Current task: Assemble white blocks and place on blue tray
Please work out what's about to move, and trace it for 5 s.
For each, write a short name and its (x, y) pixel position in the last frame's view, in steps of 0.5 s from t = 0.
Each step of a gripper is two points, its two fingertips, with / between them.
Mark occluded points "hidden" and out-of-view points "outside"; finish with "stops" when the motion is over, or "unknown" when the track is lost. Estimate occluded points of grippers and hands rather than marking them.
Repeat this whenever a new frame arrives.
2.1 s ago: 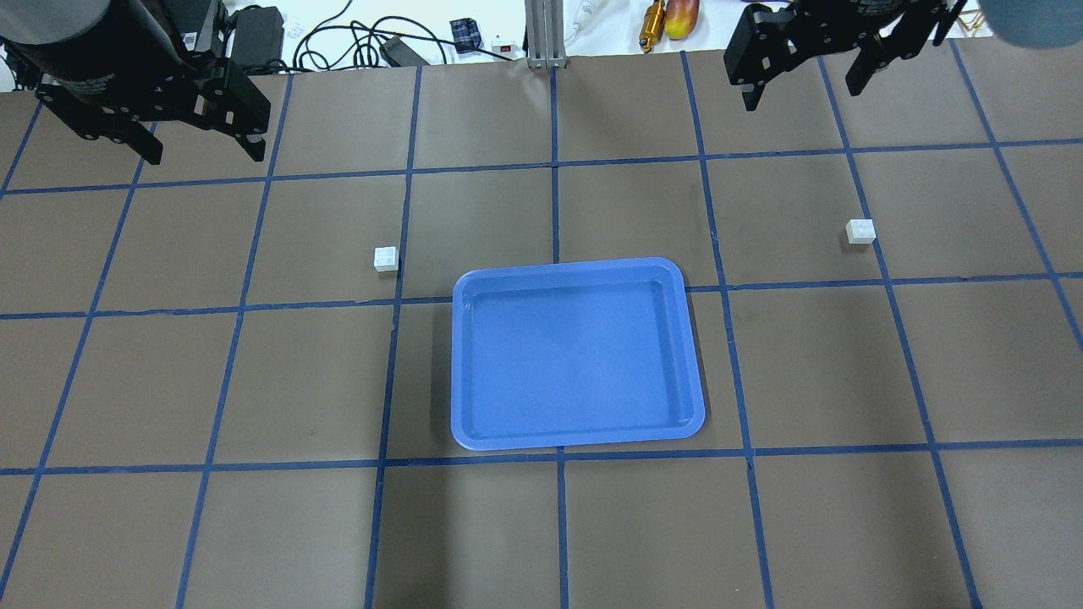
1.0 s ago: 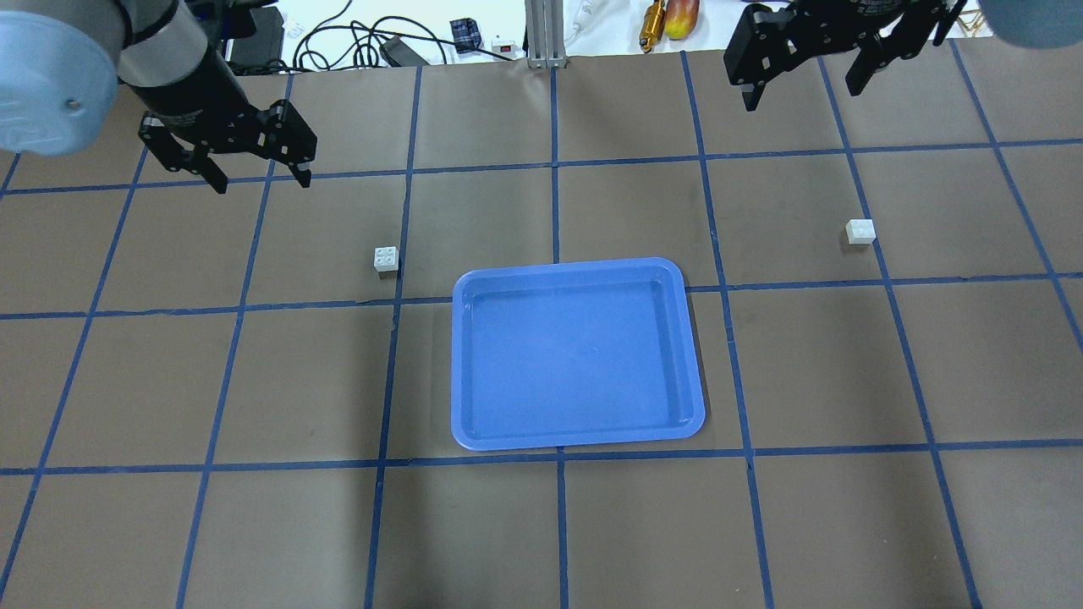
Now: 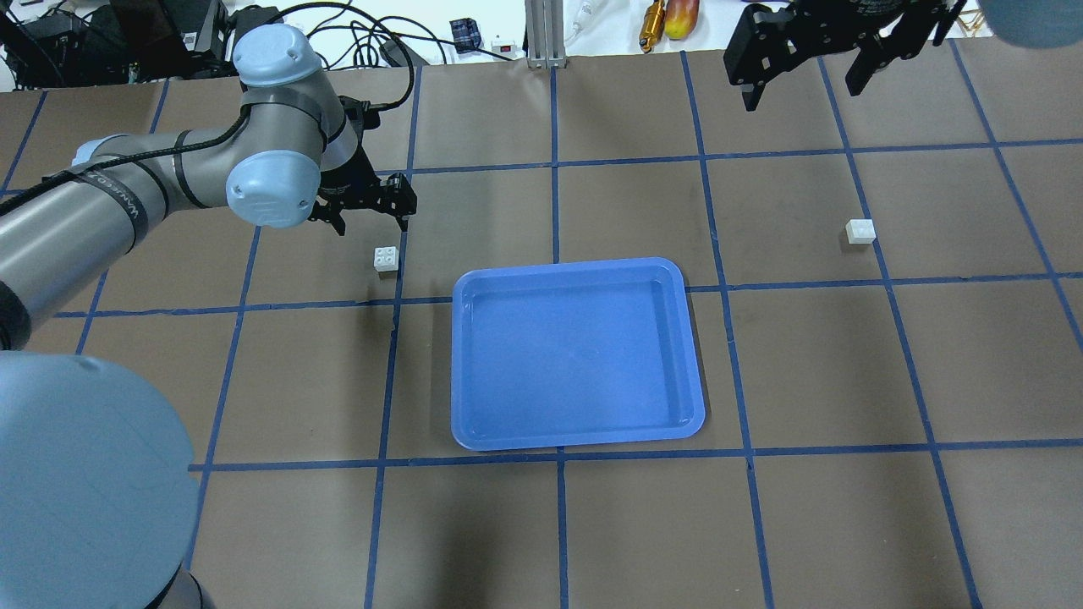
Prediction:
white studded block: (386, 259) (386, 259) (386, 259) (384, 253) (446, 278) (516, 307) (565, 332) (568, 345) stops
robot's left gripper: (347, 232)/(403, 228) (356, 246)/(411, 242) (363, 262)/(410, 259) (375, 261)/(396, 259) (411, 258)/(433, 255) (522, 301)/(546, 296) (557, 343)/(580, 337) (558, 353)/(582, 349) (537, 340)/(587, 334) (501, 310)/(560, 300) (505, 325)/(539, 320)
robot's right gripper: (751, 103)/(846, 90) (751, 103)/(846, 90) (751, 103)/(846, 90) (751, 103)/(846, 90) (751, 103)/(846, 90) (751, 104)/(846, 91) (811, 117)/(895, 89) (919, 171)/(969, 128) (928, 227)/(940, 183) (892, 238)/(891, 192) (871, 241)/(868, 196)

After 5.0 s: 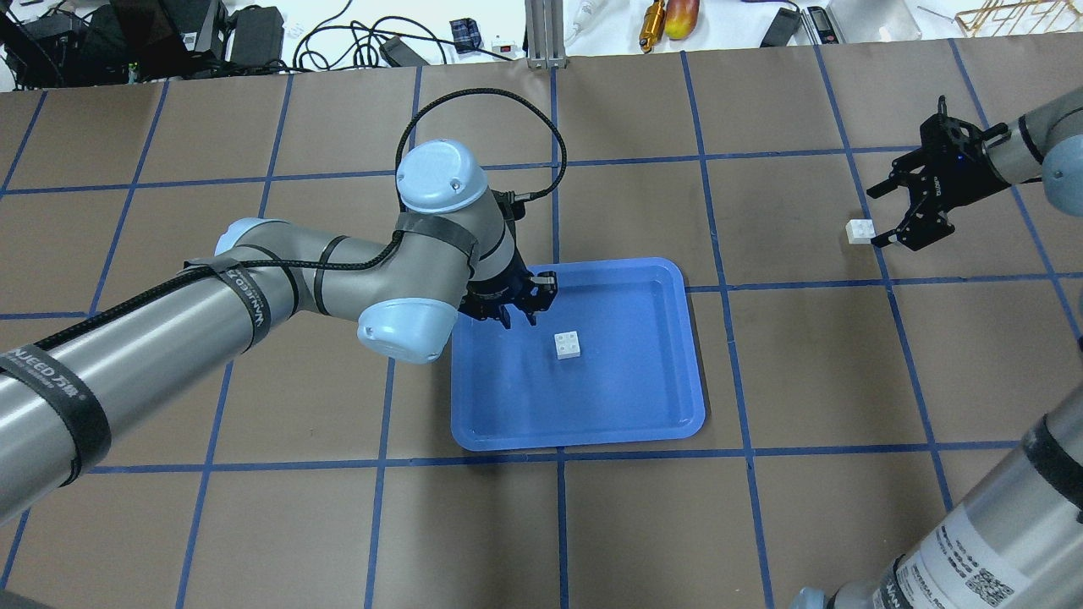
white block: (860, 232) (860, 232) (857, 218) (802, 231) (686, 262) (625, 295) (597, 318) (594, 324) (592, 330) stops
robot's left gripper: (503, 323)/(541, 317) (522, 335)/(522, 335) (522, 337)/(522, 337) (522, 339)/(522, 339) (522, 340)/(523, 340) (533, 341)/(533, 341) stops
robot's right gripper: (873, 240)/(870, 195) (864, 243)/(861, 205) (858, 229)/(857, 212) (805, 240)/(803, 221) (687, 275)/(686, 254) (607, 308)/(605, 286) (596, 334)/(595, 311) (593, 339)/(591, 317) stops

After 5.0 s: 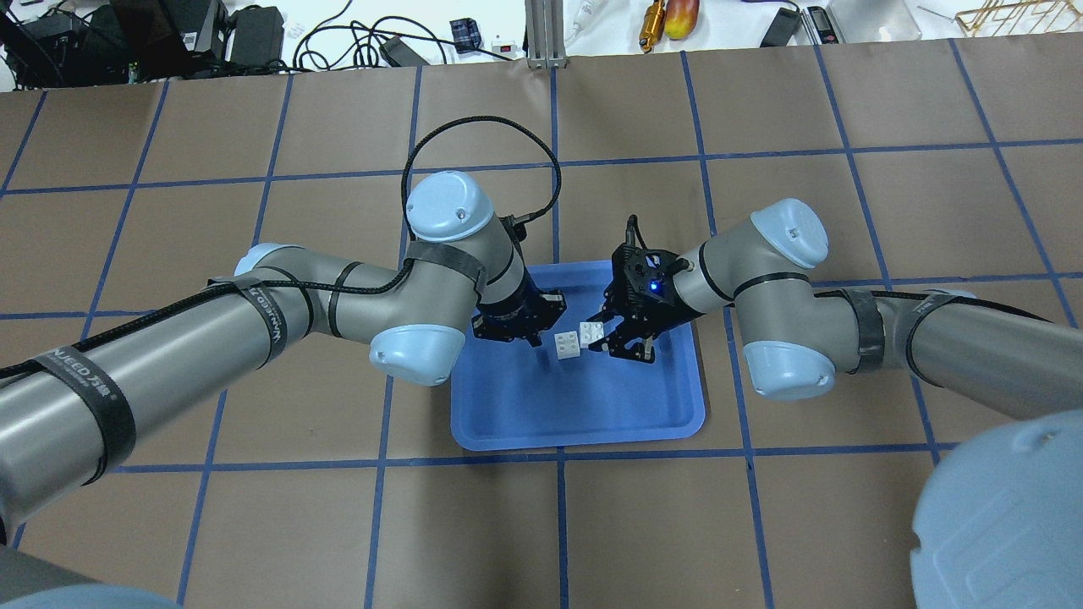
robot's left gripper: (537, 342)/(537, 342) (538, 343)/(538, 343) (538, 343)/(538, 343) (539, 344)/(539, 344) (544, 348)/(544, 348) (547, 349)/(547, 349) (553, 351)/(554, 351) (556, 339)/(556, 339) (536, 303)/(536, 303) (467, 268)/(474, 266) (317, 201)/(359, 197)
robot's right gripper: (591, 346)/(589, 324) (586, 350)/(585, 329) (589, 370)/(586, 325) (590, 335)/(593, 279) (613, 263)/(626, 210) (666, 205)/(692, 156) (734, 166)/(775, 119) (757, 143)/(828, 108) (762, 155)/(856, 147) (761, 170)/(857, 167) (741, 125)/(834, 124)

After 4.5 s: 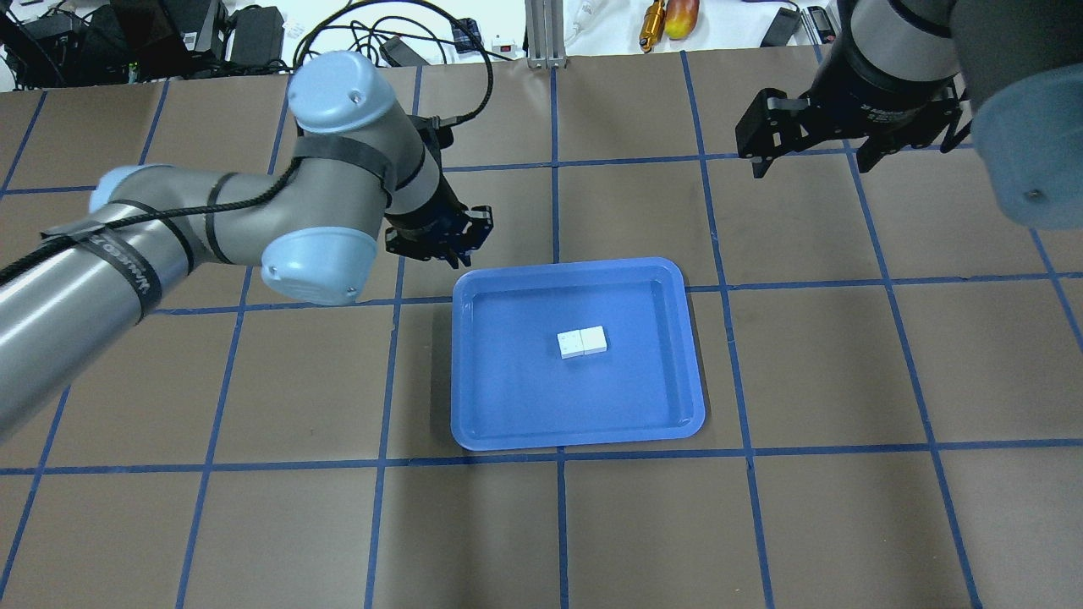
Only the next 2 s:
robot's left gripper: (457, 263)/(467, 261) (304, 197)/(351, 193) (173, 162)/(263, 159) (187, 170)/(275, 163) (190, 172)/(277, 166)
robot's right gripper: (758, 167)/(854, 163) (741, 124)/(834, 123) (741, 129)/(834, 128) (746, 138)/(840, 135) (749, 145)/(844, 143)

